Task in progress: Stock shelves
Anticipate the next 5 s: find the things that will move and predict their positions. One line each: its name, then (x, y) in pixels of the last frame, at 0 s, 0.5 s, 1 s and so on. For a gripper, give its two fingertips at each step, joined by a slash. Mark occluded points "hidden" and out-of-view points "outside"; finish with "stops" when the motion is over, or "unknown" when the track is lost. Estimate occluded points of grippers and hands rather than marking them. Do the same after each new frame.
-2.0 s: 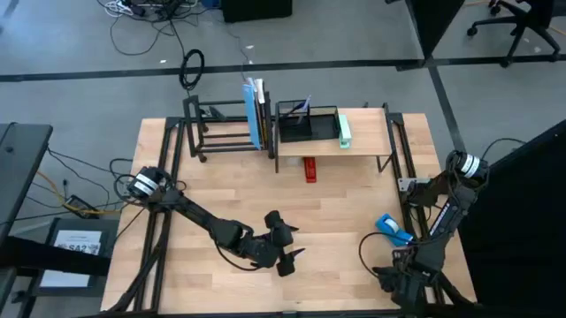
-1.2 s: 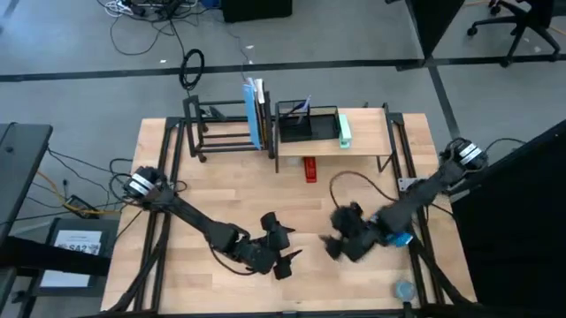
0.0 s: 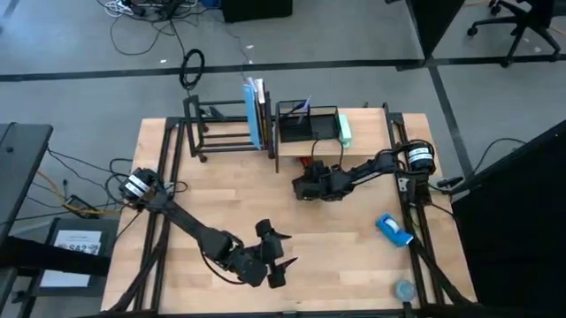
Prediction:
red stapler: (309, 164) (321, 186) (324, 187) (325, 188) (325, 188) (305, 204) (262, 226) (213, 209) (207, 210) stops
left gripper: (293, 237)/(298, 258) (293, 240)/(298, 261) (283, 238)/(289, 261) (277, 236)/(284, 260) (278, 234)/(285, 258) (276, 236)/(283, 261) (264, 236)/(272, 263) (254, 234)/(263, 261) stops
right gripper: (305, 174)/(315, 170) (321, 200)/(331, 195) (329, 216)/(341, 208) (330, 221)/(345, 211) (322, 206)/(338, 199) (304, 214)/(311, 206) (264, 232)/(265, 221) (221, 216)/(223, 206) (220, 218)/(224, 204) (267, 221)/(269, 206) (314, 224)/(315, 208)

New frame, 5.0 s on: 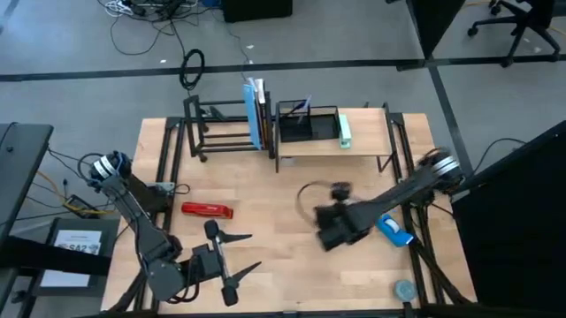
mint green stapler: (344, 131) (344, 131) (344, 131) (347, 130) (356, 124) (315, 167) (263, 213) (218, 231) (206, 226) stops
left gripper: (253, 235)/(262, 261) (260, 222)/(271, 246) (264, 222)/(274, 245) (264, 223)/(274, 246) (264, 223)/(274, 246) (258, 219)/(270, 243) (250, 215)/(263, 240) (245, 213)/(258, 238) (246, 213)/(259, 238) (244, 215)/(258, 239) (242, 217)/(256, 241)
right gripper: (314, 224)/(315, 208) (348, 174)/(363, 162) (339, 145)/(356, 138) (344, 139)/(354, 135) (355, 133)/(363, 127) (320, 176)/(325, 165) (272, 220)/(274, 207) (227, 236)/(226, 224) (213, 232)/(213, 218) (239, 239)/(240, 222) (285, 239)/(288, 222)

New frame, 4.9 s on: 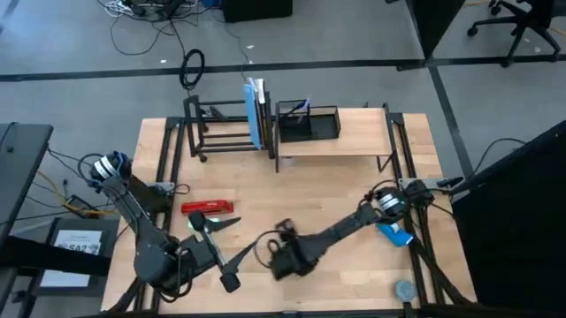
lavender pen: (304, 109) (304, 109) (304, 109) (304, 109) (304, 109) (309, 109) (322, 151) (335, 193) hidden hidden (363, 207)
left gripper: (241, 217)/(256, 241) (245, 217)/(260, 240) (251, 212)/(266, 235) (255, 211)/(269, 234) (255, 211)/(269, 234) (255, 211)/(269, 234) (256, 210)/(270, 232) (256, 208)/(272, 231) stops
right gripper: (273, 248)/(276, 231) (333, 201)/(337, 185) (327, 143)/(334, 129) (309, 107)/(315, 95) (306, 104)/(311, 95) (306, 101)/(308, 96) (317, 144)/(319, 140) (328, 188)/(331, 184) (344, 199)/(347, 194) (341, 198)/(343, 191) (313, 167)/(315, 153)

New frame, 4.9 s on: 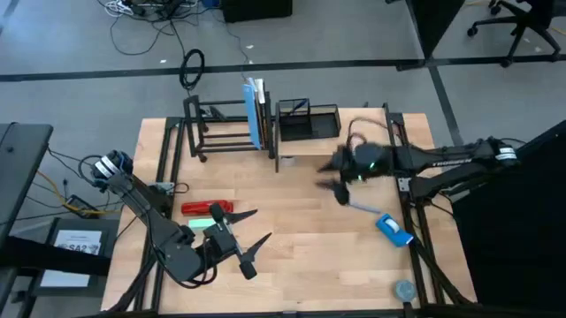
dark blue pen: (294, 110) (294, 110) (295, 109) (296, 107) (301, 101) (312, 105) (344, 154) (369, 194) (365, 199) (362, 202) (361, 204)
left gripper: (258, 209)/(272, 232) (262, 197)/(277, 219) stops
right gripper: (315, 184)/(317, 170) (306, 114)/(308, 101) (298, 109)/(301, 101) (301, 105)/(303, 100) (306, 98)/(307, 93) (316, 101)/(317, 97) (343, 150)/(346, 146) (363, 190)/(368, 187) (357, 197)/(360, 193) (350, 201)/(353, 193) (338, 189)/(342, 177)

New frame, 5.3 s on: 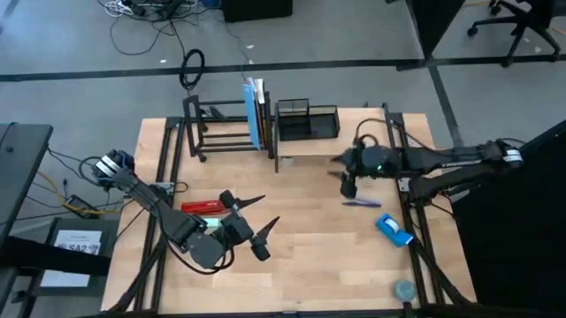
black mesh desk organizer: (308, 121) (308, 121) (312, 123) (313, 132) (315, 139) (317, 132) (318, 130) (320, 125) (319, 145) (334, 219) (358, 262)
left gripper: (266, 195)/(280, 216) (274, 192)/(286, 214) (276, 192)/(289, 214) (276, 193)/(289, 215) (276, 194)/(288, 216) (276, 196)/(287, 218) (276, 196)/(287, 218) (276, 196)/(287, 218) (275, 198)/(287, 220) (271, 210)/(283, 234) (276, 229)/(287, 253)
right gripper: (327, 173)/(330, 160) (338, 129)/(339, 116) (334, 128)/(335, 120) (333, 137)/(334, 131) (333, 145)/(333, 140) (331, 135)/(332, 128) (321, 134)/(322, 126) (320, 130)/(322, 124) (320, 152)/(321, 147) (339, 223)/(340, 217) (360, 266)/(362, 261)

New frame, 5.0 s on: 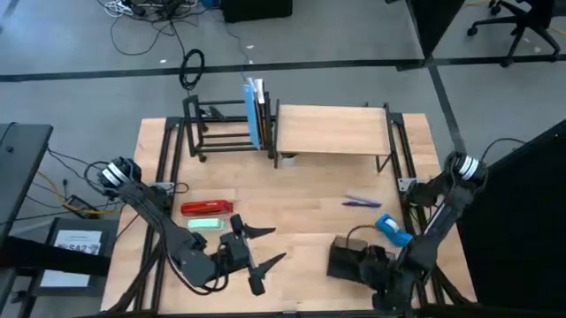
light blue notebook: (251, 116) (251, 116) (251, 116) (251, 116) (251, 116) (251, 116) (251, 116) (248, 117) (238, 123) (228, 126) (226, 128)
brown notebook: (258, 113) (258, 113) (258, 113) (258, 113) (258, 113) (258, 113) (258, 113) (257, 113) (255, 113) (254, 114) (244, 119)
left gripper: (276, 229)/(287, 253) (278, 223)/(288, 246) (269, 213)/(282, 233) (213, 123)/(235, 130) (244, 146)/(258, 153) (256, 139)/(264, 146) (262, 136)/(269, 141) (261, 134)/(268, 138) (263, 134)/(271, 139) (257, 138)/(266, 144) (256, 138)/(264, 143)
right gripper: (360, 266)/(362, 261) (356, 273)/(358, 264) (328, 257)/(328, 243) (300, 272)/(301, 255) (294, 283)/(294, 267) stops

